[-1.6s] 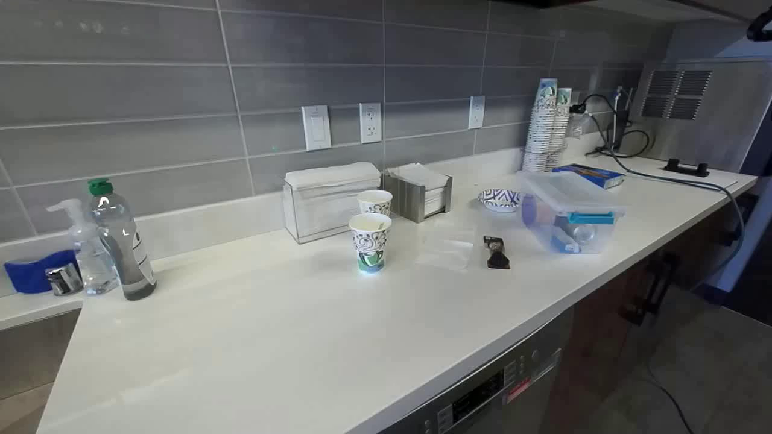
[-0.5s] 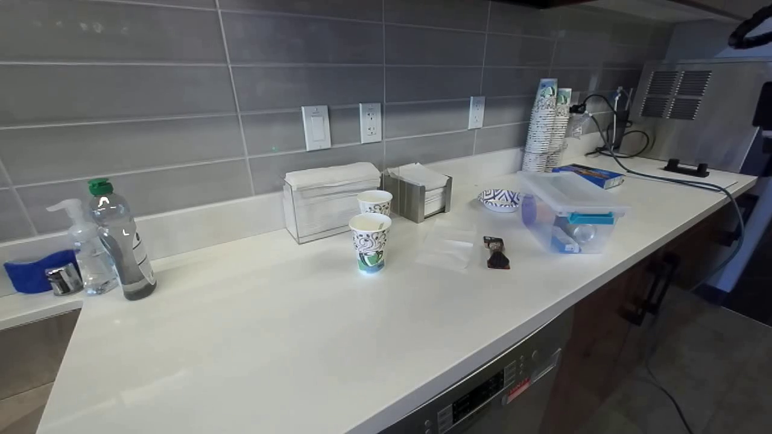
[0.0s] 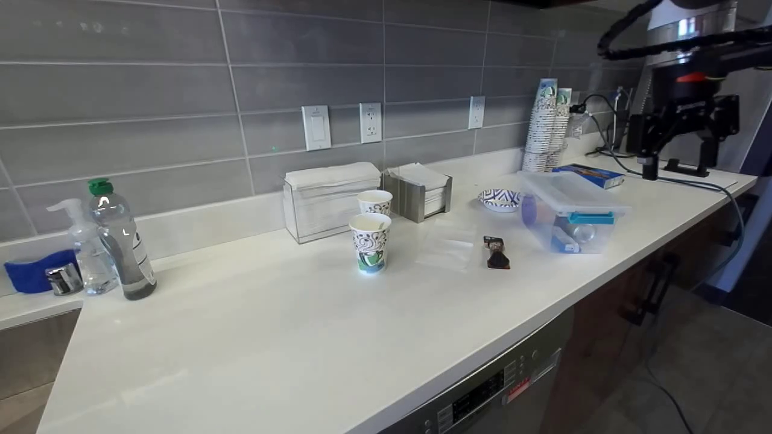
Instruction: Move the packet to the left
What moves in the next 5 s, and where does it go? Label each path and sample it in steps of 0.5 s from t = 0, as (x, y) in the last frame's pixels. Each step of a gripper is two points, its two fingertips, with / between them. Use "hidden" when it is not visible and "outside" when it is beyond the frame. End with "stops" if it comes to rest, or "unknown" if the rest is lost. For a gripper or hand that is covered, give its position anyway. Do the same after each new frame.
gripper: (706, 165)/(653, 178) (617, 185)/(564, 187) (554, 201)/(508, 198) (549, 204)/(504, 202) (548, 207)/(503, 204) (536, 224)/(493, 220) (526, 234)/(485, 231) (517, 241)/(479, 239) (514, 249)/(483, 247) (513, 252)/(485, 250) (509, 255)/(486, 255)

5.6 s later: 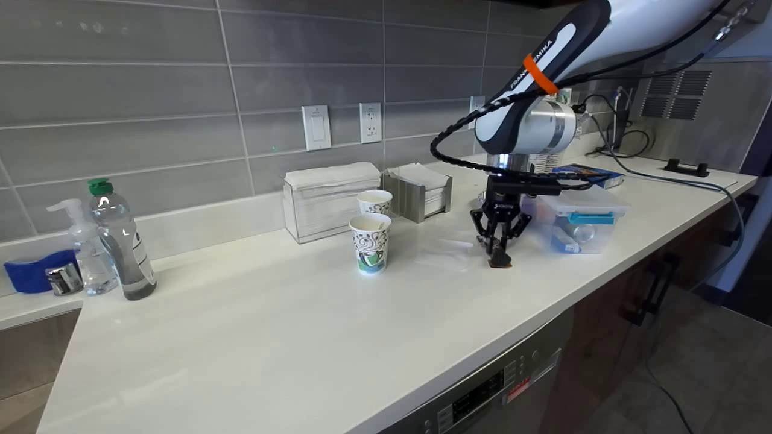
dark brown snack packet: (497, 251) (488, 232) (455, 199) (409, 182) (395, 176) (356, 155) (296, 155) (277, 179) (281, 209) (286, 238) (290, 252)
gripper: (502, 253)/(490, 252) (496, 236)/(486, 235) (463, 200)/(454, 199) (409, 179)/(400, 178) (403, 181)/(394, 179) (366, 157)/(357, 154) (298, 153)/(289, 149) (275, 189)/(265, 186) (281, 218)/(270, 217) (294, 239)/(284, 239) (308, 242)/(297, 244)

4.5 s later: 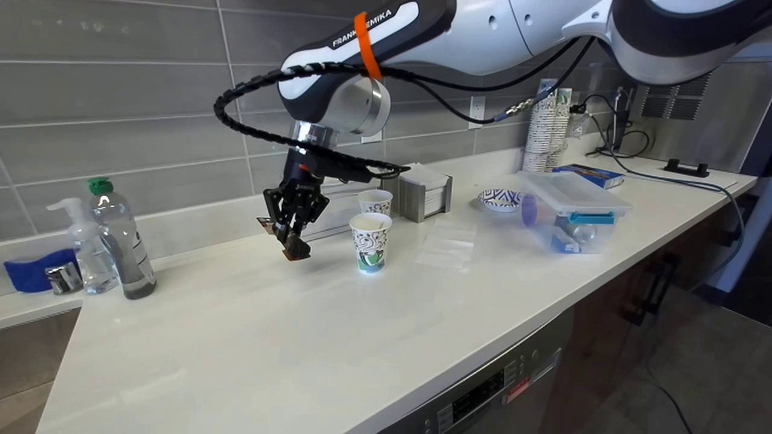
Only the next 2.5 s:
dark brown snack packet: (286, 240) (290, 252) (294, 265) stops
gripper: (295, 239)/(284, 240) (308, 242)/(297, 244) (311, 189)/(279, 190) (328, 150)/(290, 152) (356, 153)/(323, 165) (423, 105)/(389, 114)

